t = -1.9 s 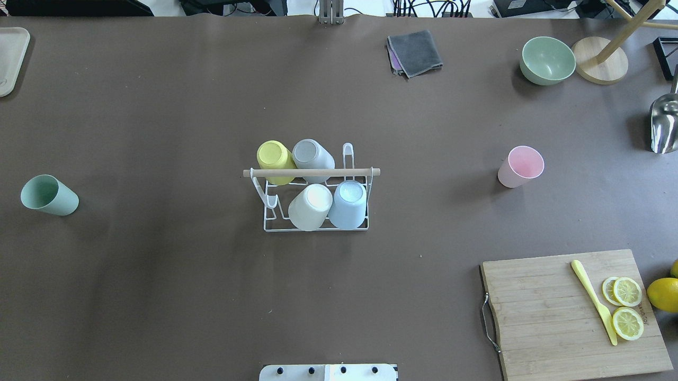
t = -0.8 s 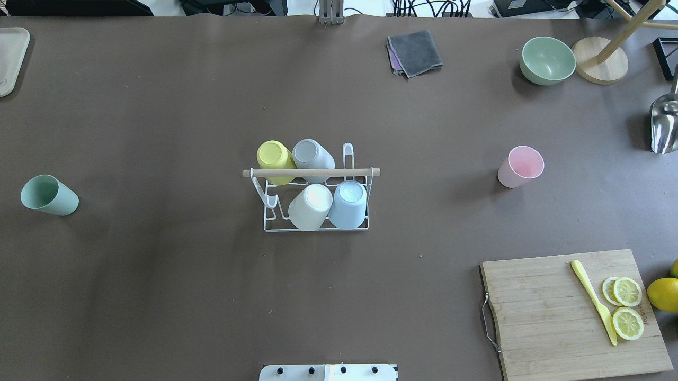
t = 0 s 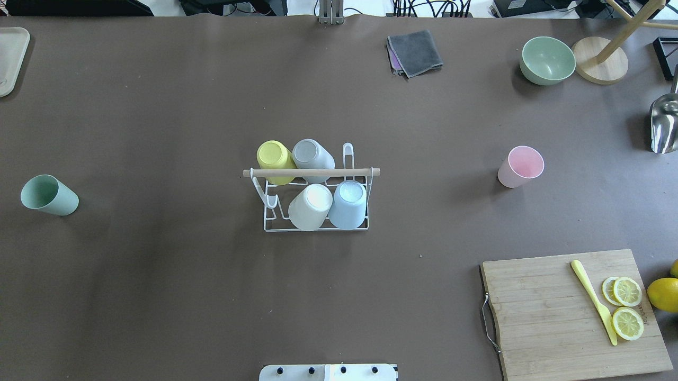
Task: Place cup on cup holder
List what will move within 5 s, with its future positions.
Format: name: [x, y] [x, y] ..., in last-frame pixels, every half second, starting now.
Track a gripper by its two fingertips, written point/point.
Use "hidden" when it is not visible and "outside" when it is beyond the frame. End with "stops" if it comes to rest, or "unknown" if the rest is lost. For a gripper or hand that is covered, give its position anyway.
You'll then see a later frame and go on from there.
robot's left gripper: outside outside outside outside outside/[3, 118] outside/[31, 134] [11, 142]/[50, 150] [24, 154]/[63, 160] [34, 169]/[72, 174] [38, 178]/[75, 184] [39, 183]/[75, 190]
robot's right gripper: outside outside [669, 135]/outside [618, 130]/[658, 106] [565, 125]/[595, 95] [521, 123]/[543, 93] [501, 149]/[515, 116] [494, 168]/[505, 135] [495, 181]/[502, 148] [498, 187]/[503, 154] [506, 190]/[509, 157]

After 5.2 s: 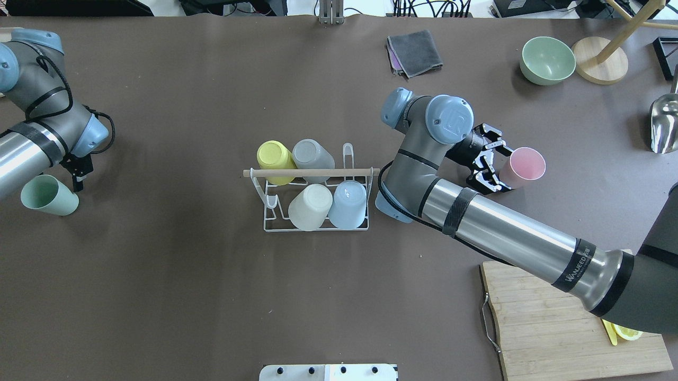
mint green cup: [49, 196] [49, 196] [49, 196] [49, 196] [49, 196] [49, 196] [46, 195] [38, 190] [24, 182] [8, 164] hidden
robot's left gripper: [40, 184]/[76, 191] [41, 187]/[77, 194] [41, 191]/[77, 197] [43, 193]/[79, 200] [39, 196]/[75, 203] [40, 197]/[74, 204] [42, 201]/[69, 206] [33, 195]/[61, 201] [10, 181]/[38, 190] [2, 168]/[32, 179] outside/[14, 191]
robot's right gripper: [507, 190]/[510, 157] [512, 187]/[513, 154] [517, 186]/[518, 153] [520, 187]/[520, 155] [524, 188]/[524, 155] [527, 188]/[527, 155] [532, 188]/[531, 156] [535, 189]/[534, 156] stops

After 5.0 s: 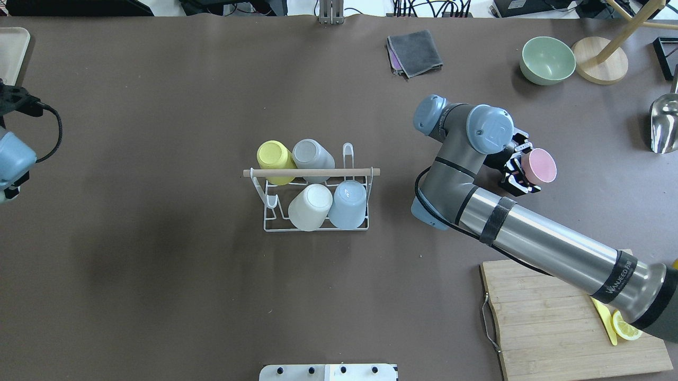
mint green cup: hidden hidden hidden [57, 125] [77, 103] [97, 81] [117, 74] [145, 88] [183, 120] [219, 152] [238, 176]
pink cup: [534, 166] [534, 166] [534, 166] [536, 160] [552, 135] [567, 112] hidden [530, 111] [513, 101] [496, 90] [489, 87]
robot's left gripper: outside/[11, 193] outside/[5, 190] [37, 130]/[63, 151] [62, 105]/[87, 127] [75, 85]/[101, 107] [95, 60]/[126, 79] [114, 55]/[142, 75] [162, 75]/[189, 97] [194, 108]/[222, 130] [214, 133]/[242, 154] [236, 160]/[266, 183]
robot's right gripper: [536, 191]/[536, 158] [537, 191]/[537, 159] [537, 191]/[537, 159] [539, 182]/[540, 157] [555, 156]/[560, 129] [558, 140]/[567, 113] [543, 141]/[551, 118] [511, 139]/[512, 116] [496, 128]/[493, 104] [486, 114]/[484, 88] [478, 111]/[475, 84]

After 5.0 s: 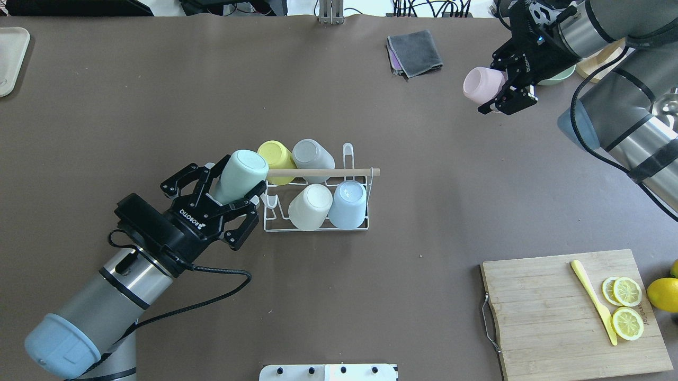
mint green cup: [239, 178] [253, 180] [254, 180] [257, 178] [262, 177] [265, 178] [267, 179] [267, 179] [268, 179] [269, 181] [271, 191]
pink cup: [488, 87] [490, 86] [471, 83] [438, 82] [430, 83] [434, 78] [417, 90] [382, 114] [360, 114] [347, 117] [342, 125]
robot's left gripper: [238, 160]/[268, 184] [245, 161]/[275, 183] [248, 163]/[277, 185] [249, 160]/[279, 182] [255, 159]/[285, 180] [258, 162]/[288, 182] [259, 161]/[288, 180] [258, 162]/[288, 181] [260, 162]/[289, 181] [260, 163]/[289, 182] [257, 166]/[290, 188]
robot's right gripper: [477, 111]/[475, 84] [479, 112]/[476, 83] [453, 101]/[455, 70] [408, 98]/[414, 71] [414, 100]/[417, 72] [420, 93]/[419, 65] [380, 129]/[374, 98] [358, 145]/[353, 114] [342, 129]/[342, 100] [328, 136]/[329, 106] [325, 143]/[326, 113]

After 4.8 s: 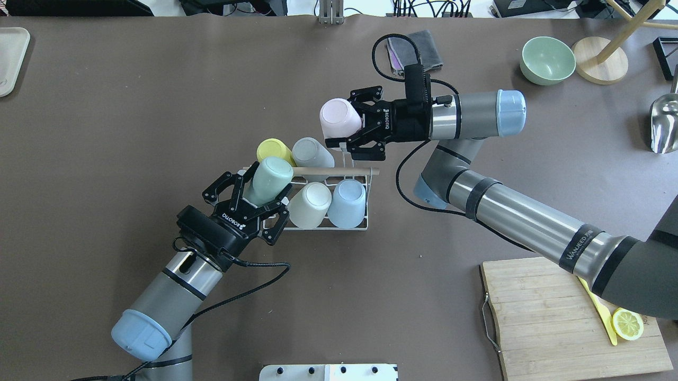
mint green cup: [269, 183] [273, 200] stops
pink cup: [341, 124] [342, 127] [342, 129] [341, 132] [340, 137] [340, 140] [342, 141] [343, 141] [346, 158] stops
robot's left gripper: [261, 165]/[289, 184] [253, 168]/[291, 194] [247, 157]/[288, 184] [222, 116]/[269, 146] [191, 48]/[242, 87] [148, 14]/[195, 51] [92, 43]/[134, 75] [75, 60]/[116, 87] outside/[38, 122] outside outside
robot's right gripper: [324, 141]/[326, 111] [326, 144]/[327, 114] [326, 146]/[327, 116] [325, 150]/[326, 120] [323, 155]/[324, 126] [324, 158]/[325, 129] [326, 159]/[327, 130] [327, 158]/[328, 127] [330, 161]/[332, 123] [333, 149]/[336, 111] [332, 123]/[337, 85]

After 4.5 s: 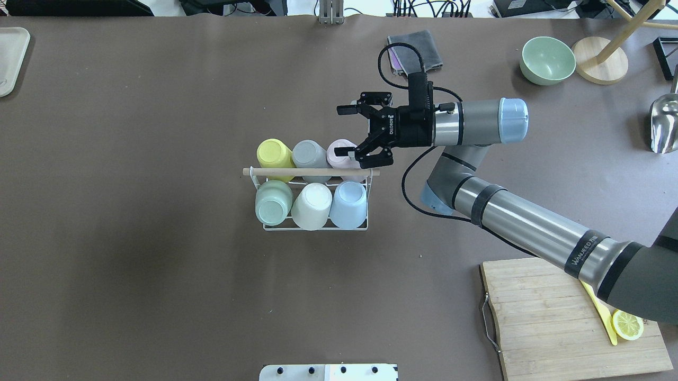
robot's right gripper: [333, 150]/[336, 112] [332, 123]/[337, 86] [336, 114]/[341, 76] [356, 88]/[363, 52] [361, 60]/[376, 35] [384, 47]/[411, 33] [444, 55]/[478, 46] [533, 56]/[571, 53] [604, 105]/[649, 105] outside outside

